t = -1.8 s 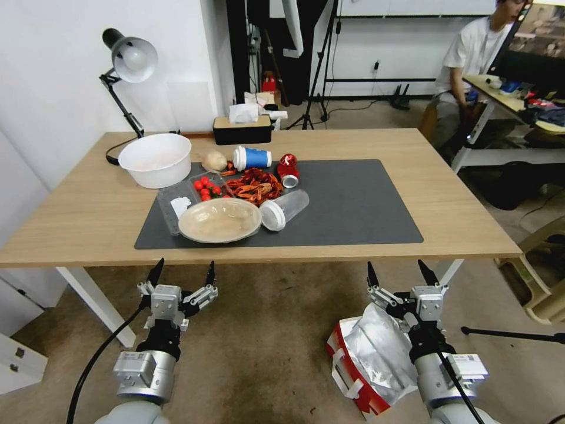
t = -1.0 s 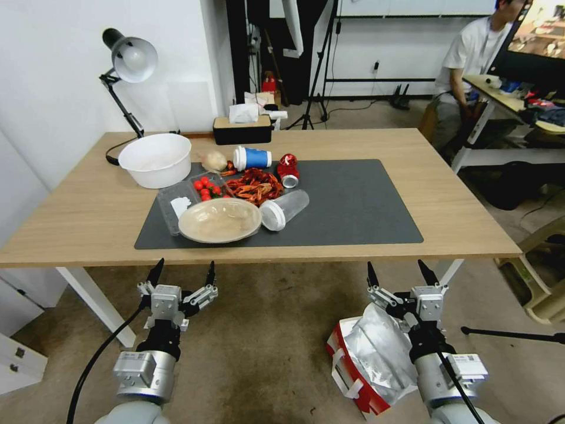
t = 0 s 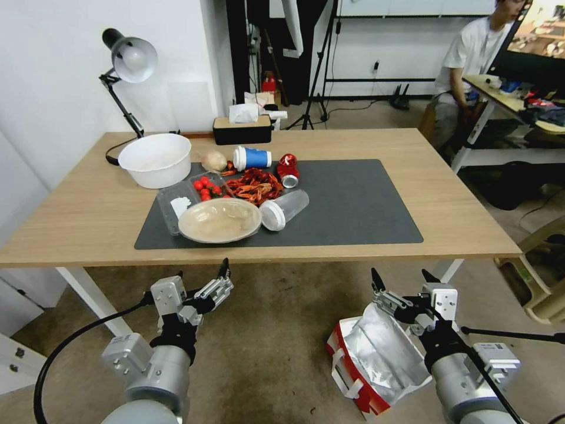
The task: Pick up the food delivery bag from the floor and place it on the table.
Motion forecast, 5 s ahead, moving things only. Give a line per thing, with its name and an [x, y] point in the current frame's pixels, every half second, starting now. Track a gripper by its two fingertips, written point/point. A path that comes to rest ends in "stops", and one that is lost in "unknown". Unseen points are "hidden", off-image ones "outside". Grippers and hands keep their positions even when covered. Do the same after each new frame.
red and white delivery bag: [377, 361] [378, 360] [378, 359] [380, 358] [382, 356] [383, 354] [384, 352] [386, 350] [388, 348] [390, 346] [392, 344]

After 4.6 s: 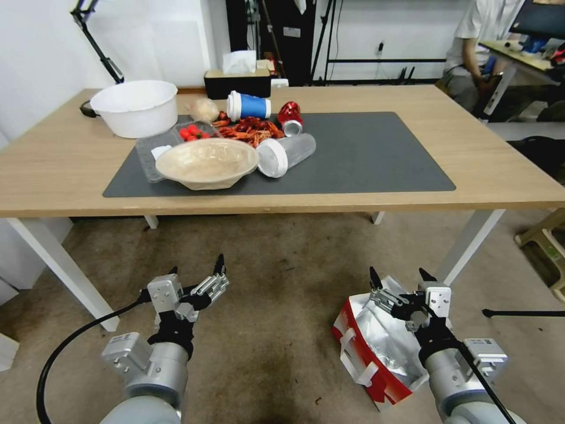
red and white delivery bag: [390, 345] [392, 343] [394, 341] [396, 339] [399, 336] [401, 334] [405, 331] [407, 328] [410, 325] stops

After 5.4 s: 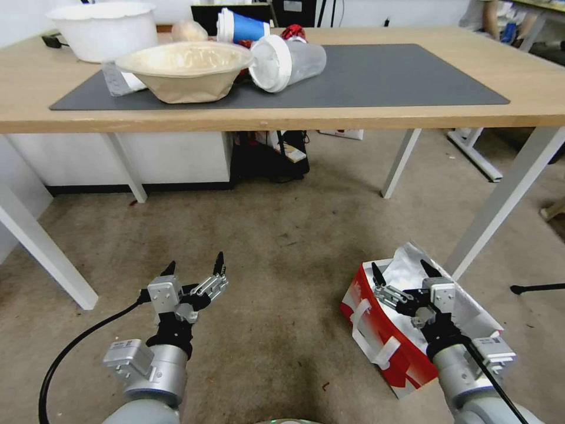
red and white delivery bag: [413, 322] [413, 322] [413, 322] [413, 322] [413, 323] [413, 323] [406, 328] [395, 337] [383, 348] [372, 362] [369, 371]
robot's left gripper: [177, 262]/[222, 253] [172, 258]/[220, 251] [170, 257]/[218, 249] [167, 259]/[214, 251] [163, 259]/[210, 249] [162, 258]/[209, 249] [160, 257]/[207, 248] [160, 255]/[207, 244] stops
robot's right gripper: [422, 261]/[374, 264] [457, 254]/[417, 268] [465, 244]/[432, 258] [430, 242]/[404, 258] [417, 259]/[401, 269] [409, 262]/[407, 263] [398, 251]/[398, 251] [379, 232]/[379, 232] [359, 252]/[359, 252] [352, 267]/[352, 267] [348, 269]/[348, 270]

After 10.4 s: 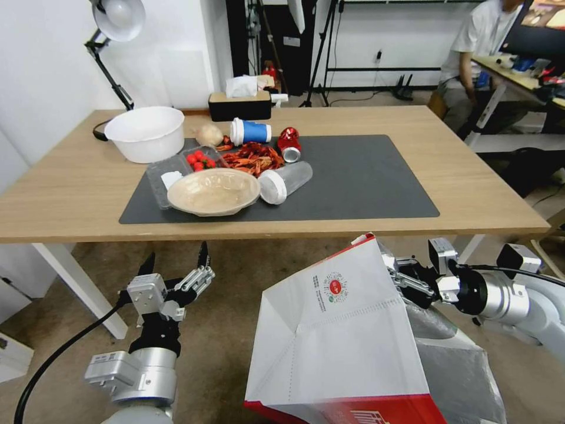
red and white delivery bag: [372, 371] [370, 370] [369, 370] [370, 370] [369, 369] [369, 369] [382, 338] [403, 254] [411, 169] [406, 159] [401, 149]
robot's left gripper: [156, 253]/[205, 242] [155, 253]/[205, 242] [155, 252]/[205, 242] [155, 252]/[204, 241] [153, 252]/[203, 241] [151, 251]/[201, 240] [149, 250]/[200, 239] [148, 248]/[199, 237] [146, 249]/[198, 238] [140, 250]/[193, 239] [142, 250]/[194, 240]
robot's right gripper: [352, 269]/[352, 269] [351, 268]/[351, 268] [351, 268]/[351, 268] [351, 268]/[351, 268] [351, 268]/[351, 268] [352, 267]/[352, 267] [361, 253]/[361, 253] [455, 100]/[455, 100] [450, 87]/[450, 87] [454, 82]/[454, 82] [461, 90]/[455, 86]

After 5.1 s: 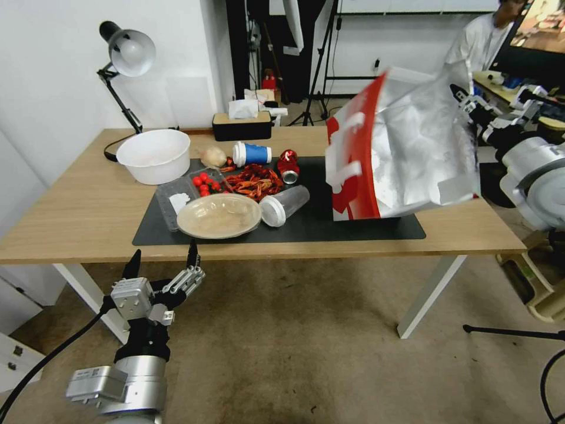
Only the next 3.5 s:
red and white delivery bag: [400, 148] [388, 147] [376, 146] [371, 146] stops
robot's left gripper: [142, 250]/[195, 240] [143, 249]/[196, 239] [145, 246]/[198, 237] [155, 244]/[207, 239] [168, 258]/[217, 257] [169, 270]/[216, 268] stops
robot's right gripper: [462, 90]/[454, 85] [475, 91]/[449, 80] [481, 110]/[446, 105] [458, 172]/[418, 177] [435, 241]/[395, 244] [415, 250]/[378, 253] [410, 252]/[373, 255] [410, 252]/[374, 255]

